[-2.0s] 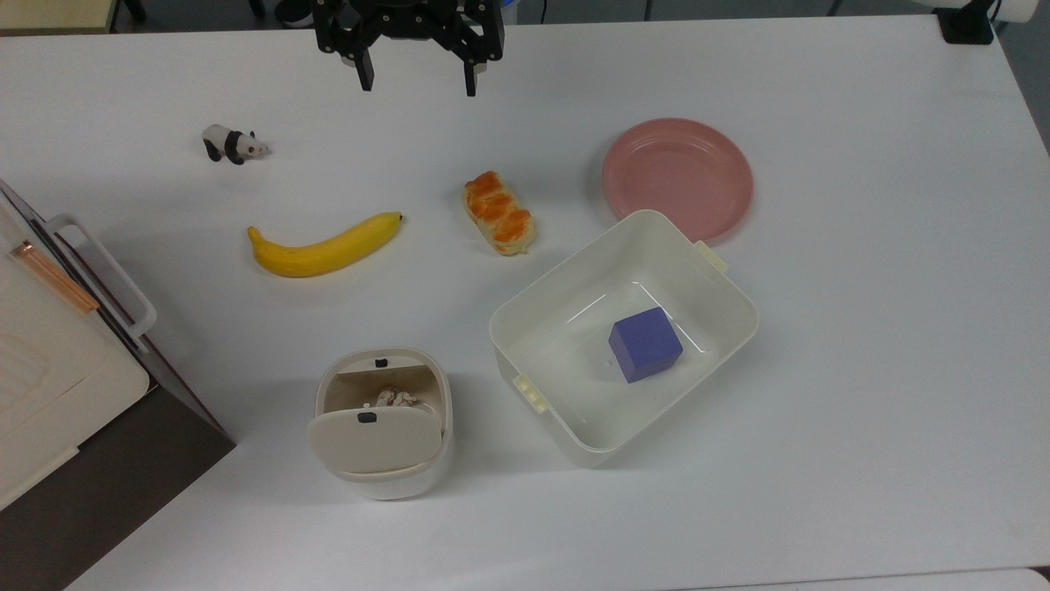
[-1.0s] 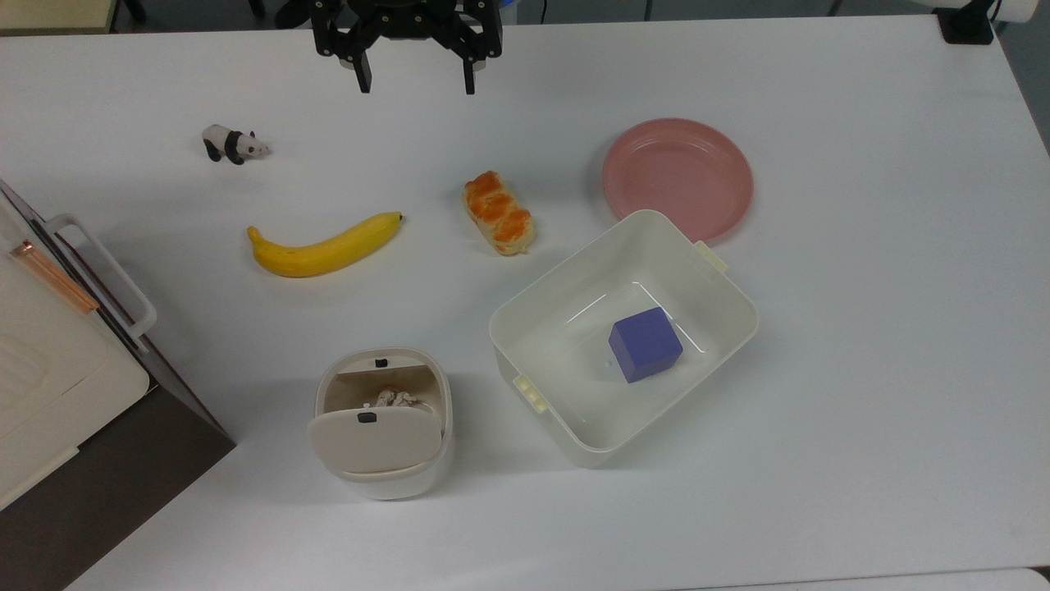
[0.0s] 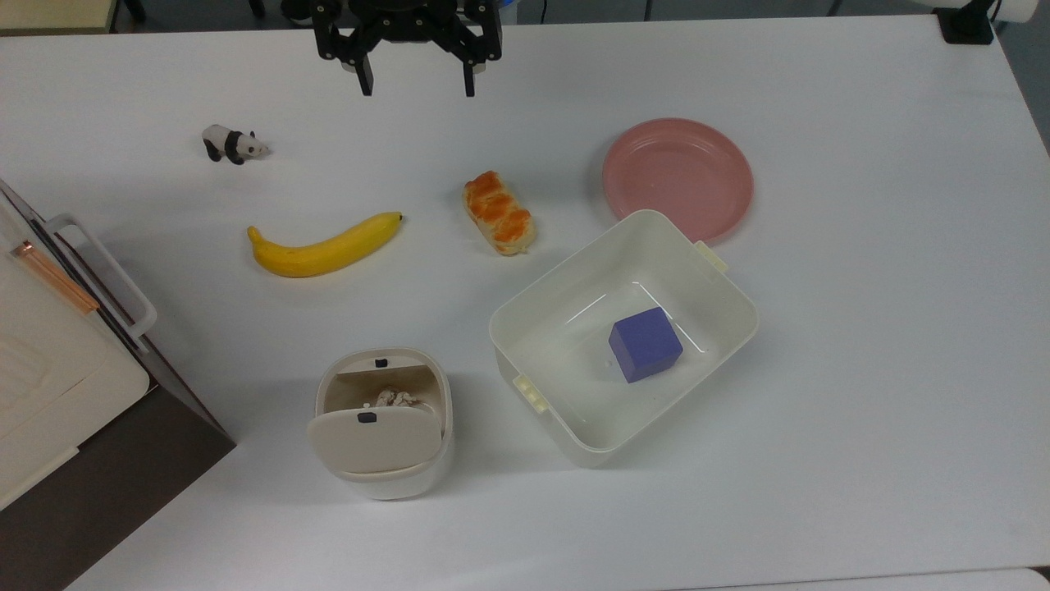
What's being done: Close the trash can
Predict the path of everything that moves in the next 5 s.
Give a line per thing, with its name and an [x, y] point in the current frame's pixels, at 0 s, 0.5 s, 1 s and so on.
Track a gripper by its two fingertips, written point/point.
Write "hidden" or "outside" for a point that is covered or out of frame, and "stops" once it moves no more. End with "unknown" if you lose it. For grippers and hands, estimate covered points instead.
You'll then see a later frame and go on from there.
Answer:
small white trash can: [384, 424] [384, 424] [384, 424] [384, 424] [384, 424] [384, 424] [384, 424] [384, 424] [386, 425] [399, 424] [404, 408]
gripper: [373, 91]/[466, 92] [377, 93]/[463, 94] [413, 156]/[415, 156] [362, 283]/[363, 284] [336, 341]/[337, 341] [377, 404]/[378, 405] [386, 422]/[388, 423] [368, 412]/[370, 414] [362, 412]/[363, 413] [371, 410]/[371, 410] [368, 403]/[369, 404]

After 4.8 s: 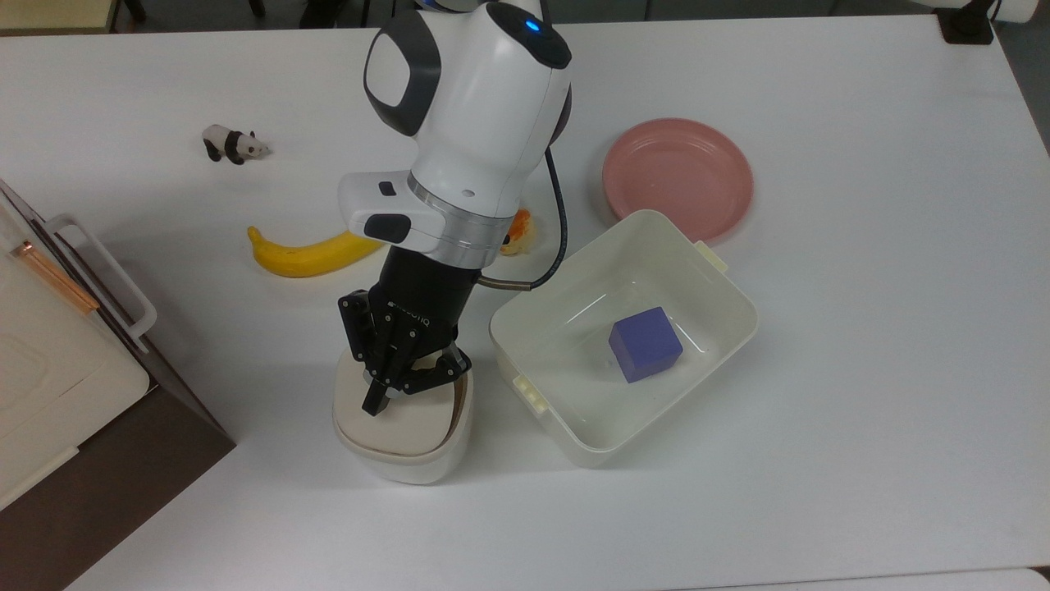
small white trash can: [404, 409] [405, 407] [405, 407] [402, 404] [401, 400] [401, 394] [410, 390] stops
gripper: [373, 409]/[374, 410] [370, 385]/[371, 385] [388, 369]/[389, 369] [398, 363]/[399, 363] [405, 358]/[406, 359] [410, 354]/[411, 355] [411, 345]/[412, 345] [409, 345]/[410, 345] [403, 343]/[404, 344] [405, 342]/[406, 342] [386, 337]/[387, 338]

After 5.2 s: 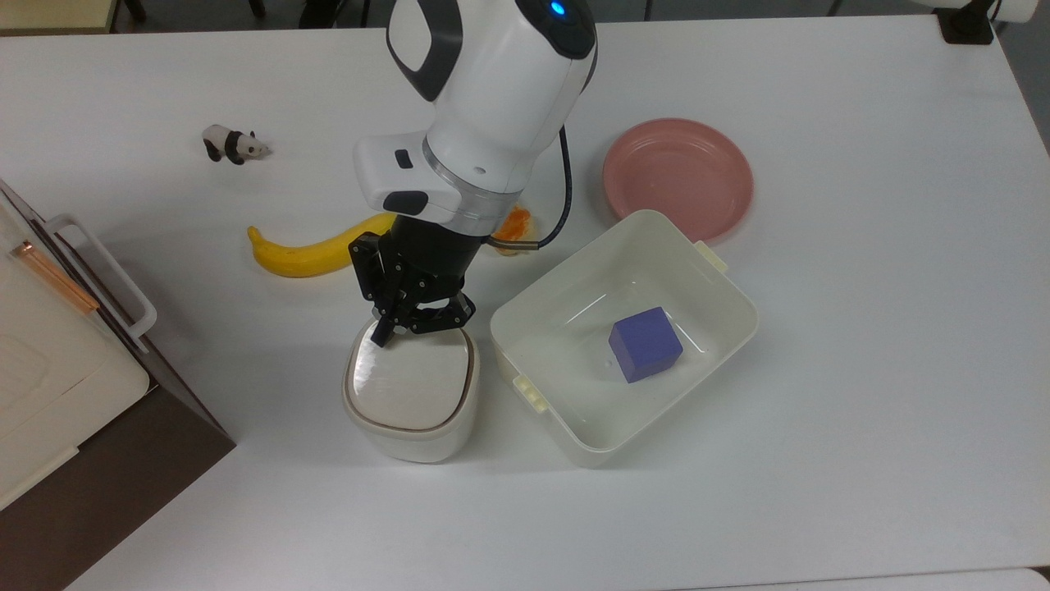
gripper: [381, 339]/[382, 340] [380, 343]/[382, 344] [406, 344]/[407, 345] [420, 342]/[421, 342] [408, 331]/[409, 331] [408, 328]/[409, 328] [414, 326]/[414, 326] [413, 326]/[413, 327] [383, 323]/[384, 324] [401, 283]/[403, 284] [406, 167]/[409, 168]

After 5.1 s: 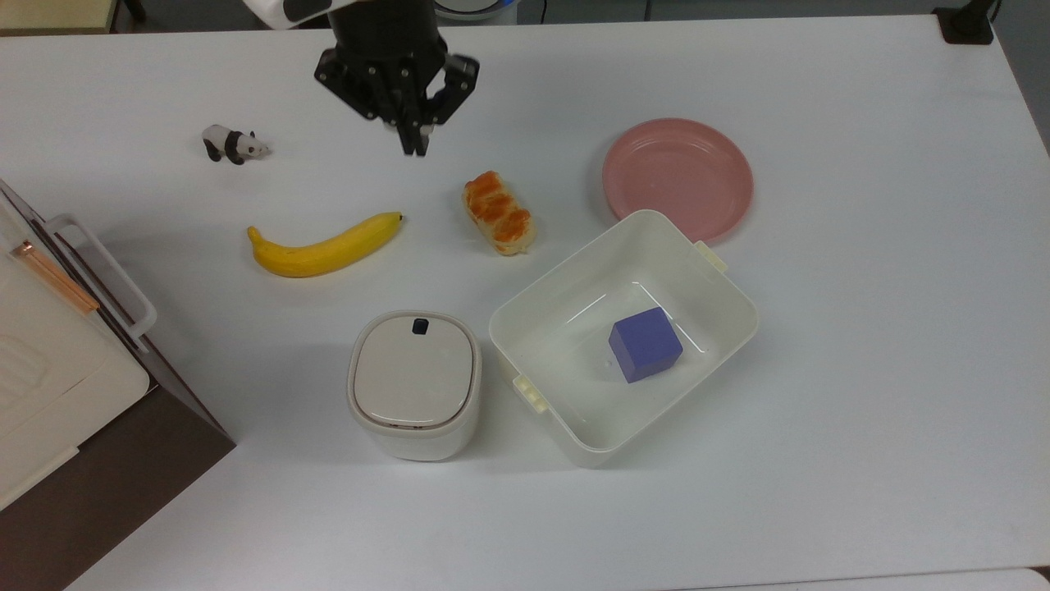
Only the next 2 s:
gripper: [412, 152]/[418, 153] [393, 131]/[456, 133] [363, 119]/[459, 120] [339, 119]/[436, 125] [358, 98]/[454, 103]

